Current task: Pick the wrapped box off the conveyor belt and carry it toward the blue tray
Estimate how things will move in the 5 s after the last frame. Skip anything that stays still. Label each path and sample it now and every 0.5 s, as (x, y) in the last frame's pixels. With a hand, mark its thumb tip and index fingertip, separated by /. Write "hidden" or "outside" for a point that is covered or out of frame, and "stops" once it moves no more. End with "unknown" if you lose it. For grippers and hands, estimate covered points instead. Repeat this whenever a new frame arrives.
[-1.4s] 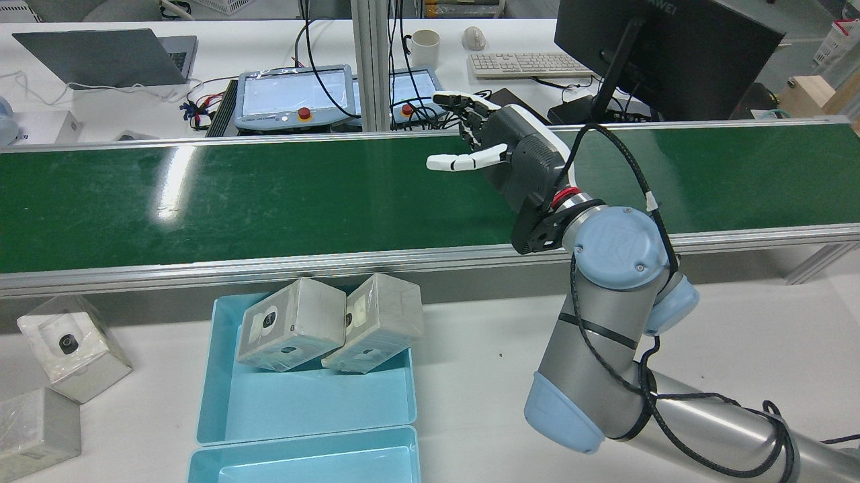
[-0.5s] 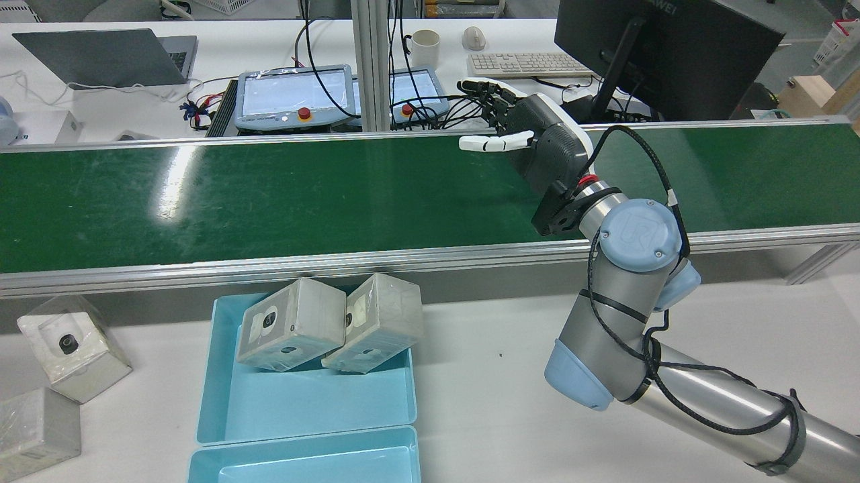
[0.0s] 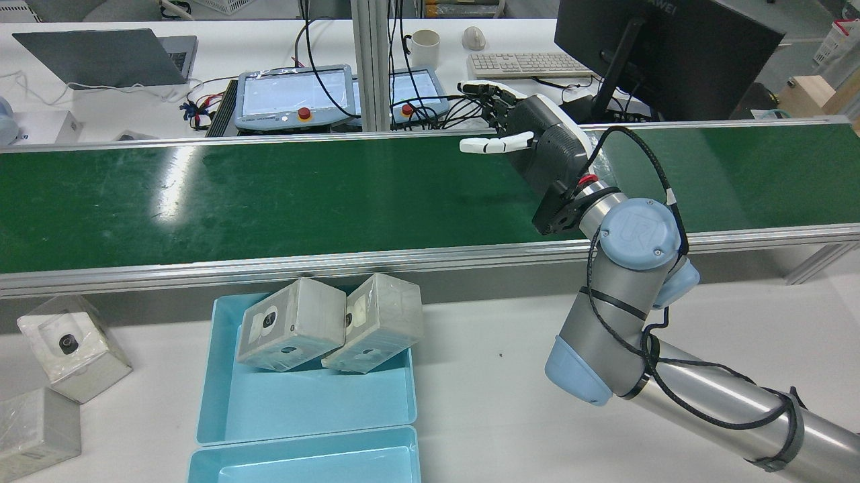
plastic-wrapped white box: hidden hidden (5, 196) (10, 190) (19, 181) (30, 171) (42, 168) (63, 166) (87, 165) (116, 164) (145, 163)
five-fingered robot hand: (461, 146)/(460, 86) (461, 130)/(461, 72) (461, 114)/(463, 58) (460, 118)/(461, 60) (458, 135)/(455, 74) (451, 145)/(439, 87) (442, 151)/(434, 94) (433, 158)/(429, 100) (430, 165)/(425, 107) stops

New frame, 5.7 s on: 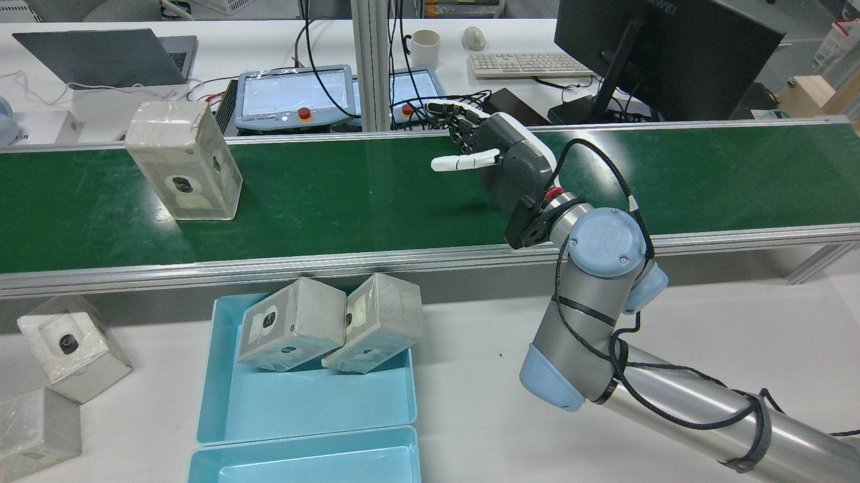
plastic-wrapped white box: (184, 161) (211, 160) (237, 159) (263, 158) (288, 157) (315, 155) (340, 154) (365, 153) (388, 152) (414, 151) (440, 150)

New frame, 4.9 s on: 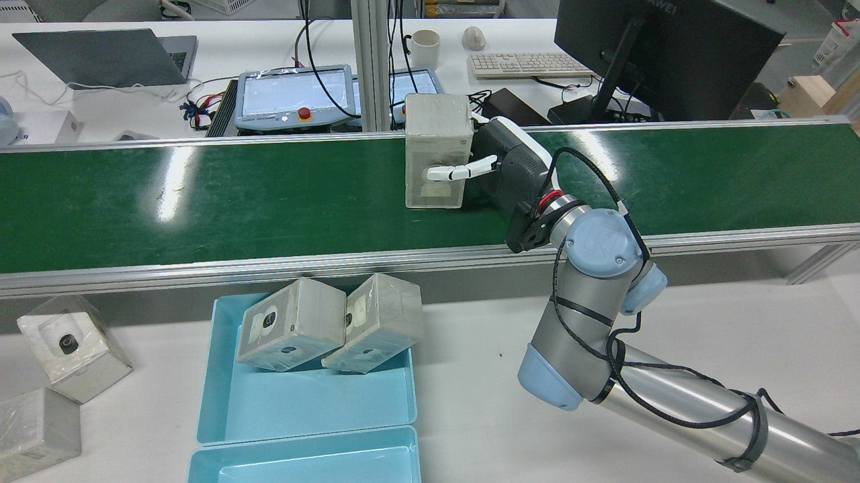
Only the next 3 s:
plastic-wrapped white box: (438, 150) (449, 150) (400, 158) (350, 165) (307, 201) (263, 238) (219, 275)
five-fingered robot hand: (427, 174)/(429, 115) (438, 181)/(438, 117) (401, 194)/(394, 105) (364, 208)/(350, 94) (313, 231)/(305, 122) (262, 255)/(260, 151) (210, 279)/(214, 180)

